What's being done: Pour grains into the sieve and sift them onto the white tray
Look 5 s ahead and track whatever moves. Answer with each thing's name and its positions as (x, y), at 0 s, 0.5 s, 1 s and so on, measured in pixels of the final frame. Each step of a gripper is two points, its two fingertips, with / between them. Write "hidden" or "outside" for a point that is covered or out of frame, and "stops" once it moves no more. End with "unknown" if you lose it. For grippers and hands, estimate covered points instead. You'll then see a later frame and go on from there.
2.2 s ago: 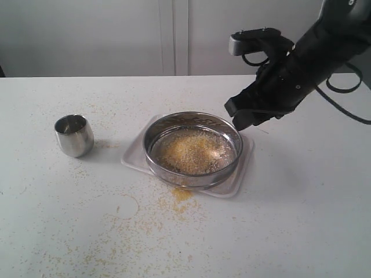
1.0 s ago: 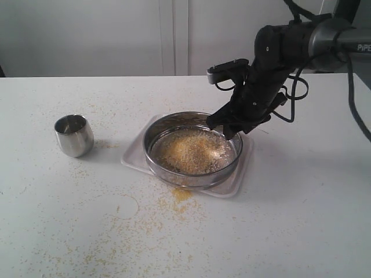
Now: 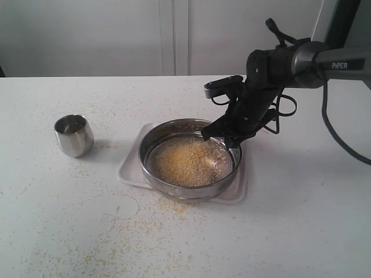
round metal sieve: (190, 159) (192, 150) (193, 144) (189, 131) (192, 138) (190, 137) (188, 135) (185, 134) (198, 140) (189, 140) (188, 132)
robot's right gripper: (229, 147)/(232, 146) (229, 130)/(231, 130) (226, 122)/(228, 122) (224, 116)/(226, 116) (225, 120)/(227, 119) (229, 122)/(231, 121) (223, 120)/(225, 120) (217, 117)/(219, 117) (231, 121)/(233, 121) (221, 119)/(222, 118) (227, 120)/(228, 120)

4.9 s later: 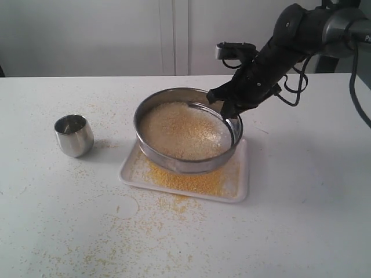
round metal sieve: (188, 130) (187, 138) (187, 138) (184, 133) (185, 142) (179, 140) (178, 145) (177, 126) (180, 142) (182, 132) (181, 138)
robot's right gripper: (224, 117)/(226, 117) (223, 124)/(224, 124) (222, 121)/(223, 120) (221, 121)/(223, 121) (227, 128)/(229, 128) (219, 122)/(221, 122) (211, 121)/(212, 120) (213, 116)/(215, 116) (216, 121)/(217, 120) (219, 119)/(221, 119) (210, 115)/(212, 115)

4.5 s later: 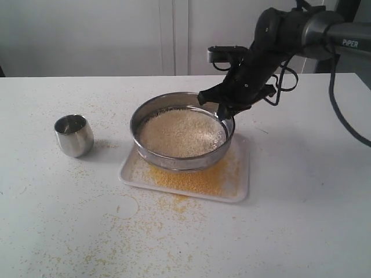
round metal sieve: (182, 132) (181, 138) (179, 144) (178, 136) (180, 149) (180, 154) (176, 145) (171, 136) (165, 141) (173, 155) (173, 145)
robot's right gripper: (219, 119)/(221, 119) (210, 115)/(212, 115) (205, 124)/(206, 124) (211, 120)/(213, 119) (213, 127)/(214, 126) (207, 118)/(209, 117) (209, 118)/(210, 117) (208, 123)/(209, 123) (200, 124)/(201, 123) (205, 117)/(207, 117) (207, 118)/(209, 117)

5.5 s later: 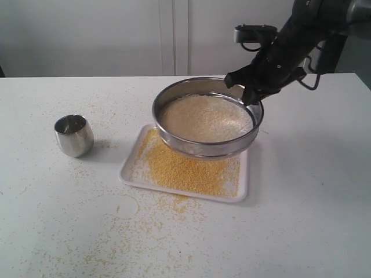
round metal sieve: (208, 118) (254, 106) (267, 107) (224, 125) (159, 171) (103, 211) (79, 226) (77, 225) (77, 223) stops
robot's right gripper: (244, 103)/(246, 103) (291, 95)/(293, 95) (310, 96)/(312, 96) (252, 101)/(253, 101) (189, 140)/(190, 139) (131, 174)/(133, 172) (117, 187)/(119, 185) (107, 190)/(109, 188) (115, 184)/(123, 176) (106, 170)/(121, 155) (133, 157)/(133, 157)

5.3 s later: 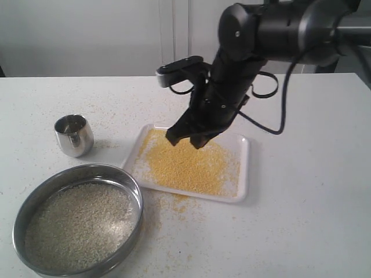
robot's right gripper: (194, 146)/(194, 146) (274, 135)/(274, 135) (338, 124)/(338, 124) (362, 118)/(362, 118) outside outside outside outside outside outside outside

